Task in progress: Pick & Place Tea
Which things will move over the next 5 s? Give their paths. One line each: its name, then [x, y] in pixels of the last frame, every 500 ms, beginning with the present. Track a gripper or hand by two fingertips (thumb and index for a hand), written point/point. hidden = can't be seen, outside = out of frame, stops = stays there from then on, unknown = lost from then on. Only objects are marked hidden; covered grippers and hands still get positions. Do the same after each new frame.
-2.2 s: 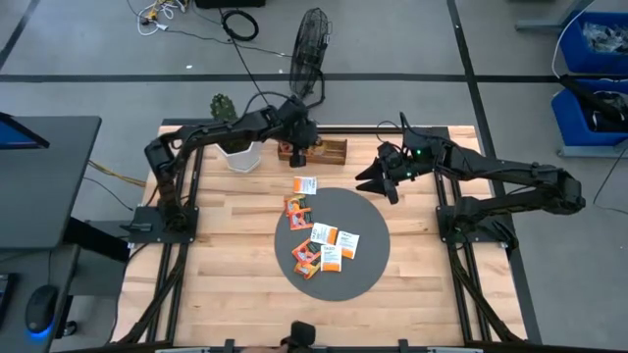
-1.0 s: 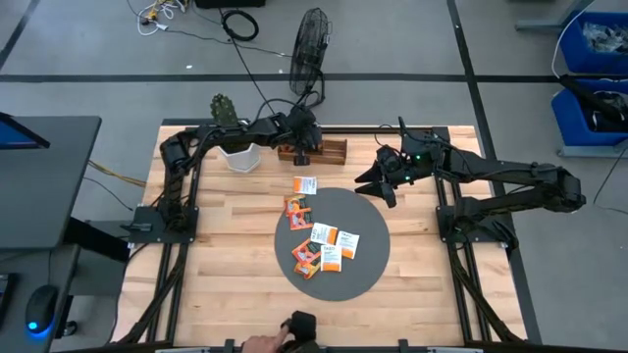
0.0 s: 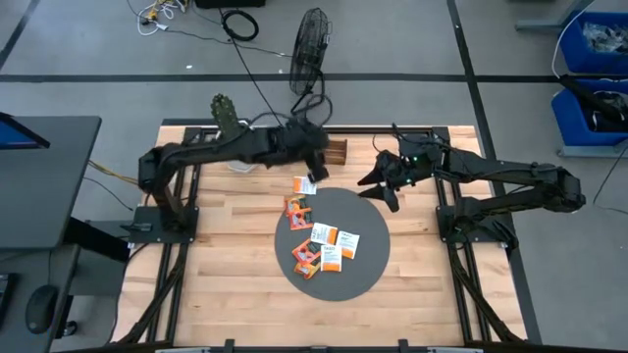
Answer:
white and orange tea packet: [347, 244] [347, 244] [347, 244] [346, 244] [347, 245] [349, 232] [347, 189] [339, 156] [333, 143] hidden hidden
hand on the right: outside outside outside outside outside outside outside outside [380, 351]/[377, 336] [377, 350]/[372, 330] [378, 348]/[373, 323]
robot's left gripper: [321, 142]/[326, 153] [314, 176]/[321, 186] [315, 179]/[322, 189] [314, 179]/[322, 189] [314, 179]/[322, 189] [314, 179]/[321, 189] [313, 179]/[321, 190] [314, 179]/[321, 190] [312, 171]/[319, 181] [313, 167]/[319, 178] [312, 163]/[319, 173]
robot's right gripper: [359, 195]/[358, 185] [362, 217]/[362, 206] [354, 235]/[355, 223] [351, 245]/[352, 234] [352, 241]/[353, 239] [357, 234]/[357, 234] [355, 186]/[355, 186] [344, 147]/[344, 147] [341, 140]/[341, 140] stops

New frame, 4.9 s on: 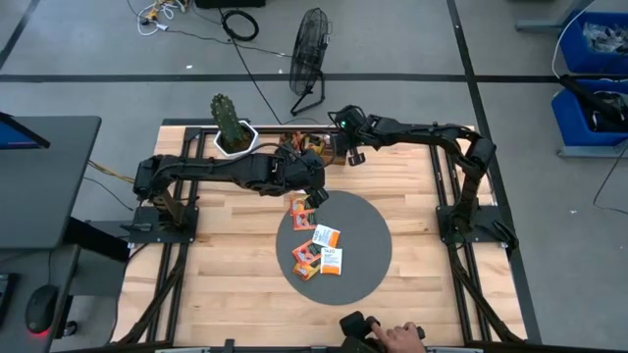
white and orange tea packet: [332, 261] [332, 261] [332, 261] [332, 261] [332, 261] [331, 261] [332, 261] [335, 239] [338, 202] [335, 166] [331, 143]
robot's left gripper: [312, 163]/[319, 174] [312, 163]/[319, 173] [311, 162]/[318, 172] [306, 153]/[313, 163] stops
robot's right gripper: [340, 140]/[340, 138] [340, 133]/[339, 124] [342, 159]/[344, 150] [345, 217]/[345, 209] [340, 253]/[339, 245] [339, 259]/[339, 248] [339, 254]/[338, 251] [341, 246]/[341, 246] [349, 190]/[349, 190] [353, 142]/[353, 142] [342, 135]/[342, 135]

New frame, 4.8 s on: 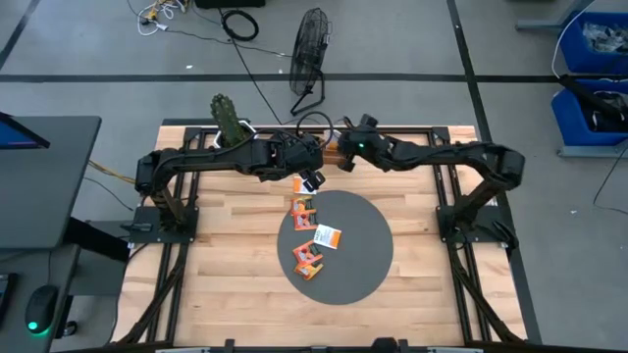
robot's right gripper: [343, 135]/[343, 135] [340, 134]/[340, 134] [342, 135]/[342, 135] [341, 139]/[341, 138] [340, 142]/[344, 136] [340, 153]/[343, 145] [331, 213]/[329, 207] [336, 232]/[335, 225] [334, 235]/[333, 226] [335, 235]/[333, 224] [334, 239]/[333, 232]

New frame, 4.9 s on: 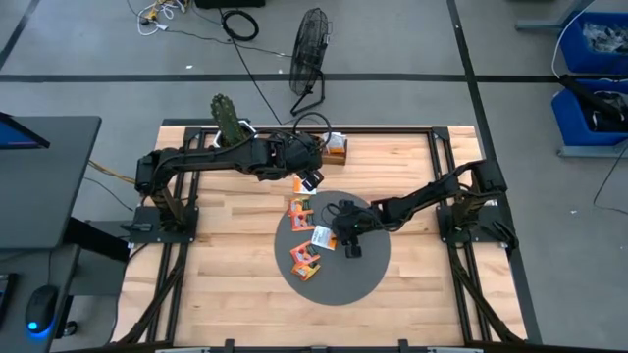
white and orange tea packet: [325, 237] [326, 233] [333, 192] [348, 155] [353, 148] [352, 146] [352, 147] [352, 156] [352, 165] stops
robot's left gripper: [301, 151]/[309, 160] [301, 151]/[310, 160] [308, 157]/[317, 166] [339, 149]/[348, 154] [338, 138]/[347, 138] [344, 139]/[353, 140] [348, 140]/[348, 140] [347, 147]/[347, 147] [351, 163]/[351, 163] stops
robot's right gripper: [334, 240]/[333, 231] [334, 233]/[334, 233] [341, 194]/[341, 194] [353, 162]/[353, 162] [356, 155]/[356, 155] [356, 152]/[356, 152] [354, 151]/[354, 151] [361, 165]/[367, 152] [362, 167]/[363, 152] [356, 174]/[355, 161] [356, 164]/[356, 164]

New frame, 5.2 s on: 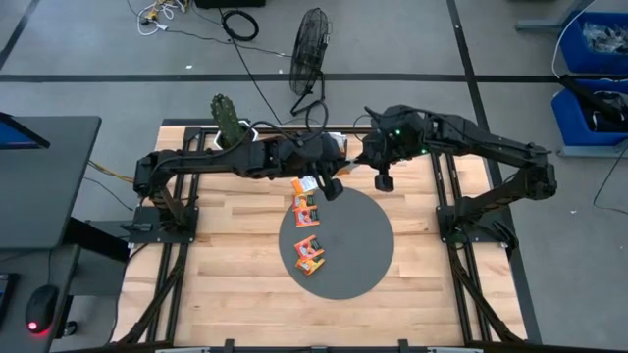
white and orange tea packet: [351, 167] [346, 149] [333, 145] stops
robot's left gripper: [348, 163]/[349, 164] [326, 156]/[326, 157] [318, 148]/[319, 149] [318, 147]/[318, 148] [317, 143]/[317, 144] [317, 143]/[317, 144] [316, 143]/[317, 144] [310, 162]/[311, 162] [312, 199]/[314, 204] [305, 231]/[310, 246] [295, 239]/[301, 254]
robot's right gripper: [356, 161]/[356, 161] [352, 149]/[352, 149] [338, 144]/[338, 144] [340, 141]/[340, 141] [338, 143]/[338, 143] [339, 144]/[339, 144] [338, 144]/[340, 136] [341, 143]/[343, 134] [355, 182]/[356, 176] [358, 208]/[358, 202] [359, 217]/[359, 211]

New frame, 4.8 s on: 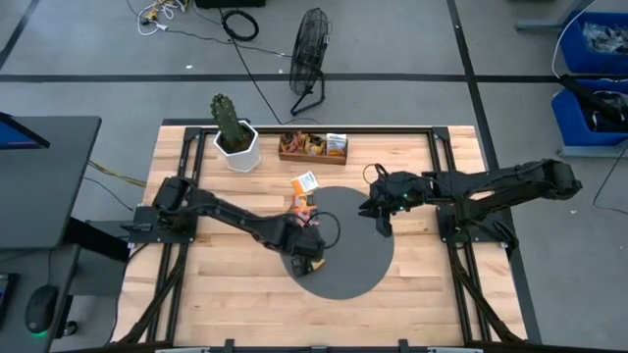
red tea packet: hidden [309, 248] [310, 248] [311, 245] [313, 234] [320, 197] [327, 179] [327, 173] stops
robot's left gripper: [300, 239]/[305, 255] [299, 240]/[304, 255] [299, 243]/[305, 257] [301, 250]/[302, 252] [305, 236]/[306, 237] [317, 202]/[318, 203] [324, 185]/[326, 186] [324, 181]/[325, 182] [324, 177]/[326, 178] [327, 176]/[328, 178] [326, 179]/[330, 182]
robot's right gripper: [358, 214]/[359, 208] [359, 218]/[359, 212] [358, 215]/[359, 209] [358, 214]/[359, 209] [356, 211]/[356, 206] [345, 202]/[347, 197] [337, 190]/[340, 185] [332, 180]/[335, 177] [331, 176]/[333, 174] stops

